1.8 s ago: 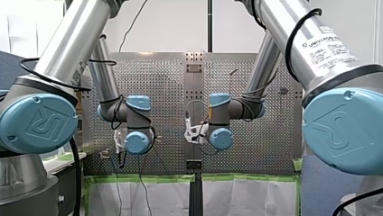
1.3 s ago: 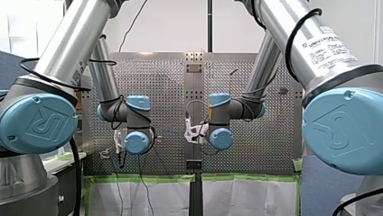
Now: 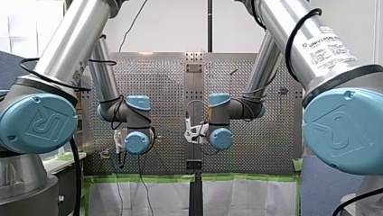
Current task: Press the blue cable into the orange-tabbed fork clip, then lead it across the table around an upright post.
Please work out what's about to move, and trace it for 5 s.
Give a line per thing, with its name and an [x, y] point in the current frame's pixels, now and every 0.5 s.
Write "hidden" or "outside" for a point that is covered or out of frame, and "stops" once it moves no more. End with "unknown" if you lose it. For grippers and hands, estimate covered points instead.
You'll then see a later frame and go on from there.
blue cable: [141, 173] [141, 173] [141, 173] [141, 173] [141, 173] [141, 174] [140, 174] [138, 175] [135, 177] stops
robot's left gripper: [150, 132] [150, 132] [150, 132] [150, 132] [150, 132] [150, 133] [150, 133] [150, 133] [149, 135] [144, 126] [140, 130]
robot's right gripper: [205, 127] [205, 127] [205, 127] [205, 127] [205, 127] [205, 127] [205, 127] [197, 137] [194, 149] [192, 135] [190, 136]

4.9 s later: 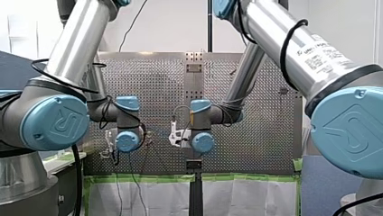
robot's left gripper: [141, 128] [133, 140] [134, 149] [138, 147] [137, 146] [138, 150] [137, 147] [135, 148] [137, 147] stops
robot's right gripper: [190, 134] [189, 142] [192, 139] [195, 148] [197, 149] [198, 148] [199, 147] [199, 147] [201, 155] [204, 156] [209, 156]

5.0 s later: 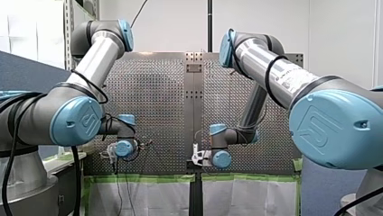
blue cable: [132, 177] [133, 173] [134, 169] [134, 167] [134, 167] [135, 167] [139, 168] stops
robot's left gripper: [137, 144] [136, 143] [135, 142] [132, 144] [133, 149] [133, 151] [139, 141] [131, 142] [136, 151] [146, 144] [146, 148]
robot's right gripper: [209, 156] [212, 149] [218, 144] [224, 143] [219, 143] [218, 144] stops

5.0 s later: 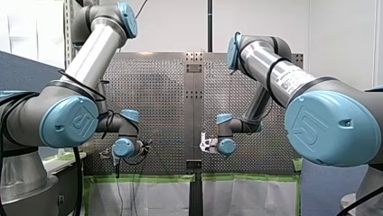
robot's left gripper: [146, 148] [145, 147] [145, 146] [145, 146] [148, 147] [159, 141] [159, 145] [159, 142] stops

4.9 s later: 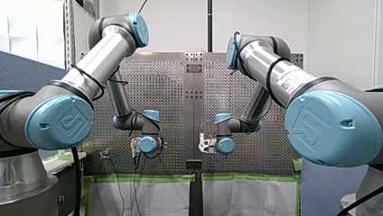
blue cable: [139, 170] [143, 163] [146, 153] [148, 144] [150, 136] [151, 128] [153, 128] [156, 127] [158, 126] stops
robot's left gripper: [160, 142] [164, 132] [169, 111] [170, 89] [171, 67] [173, 43] [189, 47] [201, 55] [207, 53] [209, 49] [211, 58]
robot's right gripper: [215, 145] [214, 130] [209, 114] [208, 91] [207, 65] [218, 44] [231, 28] [238, 32] [247, 38] [255, 43] [259, 52]

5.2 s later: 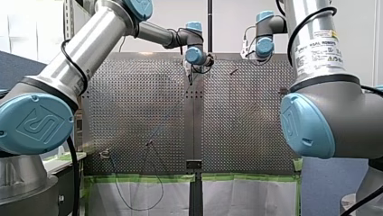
blue cable: [162, 125] [163, 126] [165, 126] [166, 127] [168, 127] [176, 124] [179, 123] [186, 121] [190, 121] stops
robot's left gripper: [211, 61] [214, 68] [215, 79] [216, 79] [215, 80] [216, 88] [216, 88] [216, 87] [216, 87] [215, 88] [214, 91]
robot's right gripper: [262, 56] [263, 65] [262, 79] [261, 95] [262, 108] [269, 124] [275, 140] [284, 156] [287, 163] stops

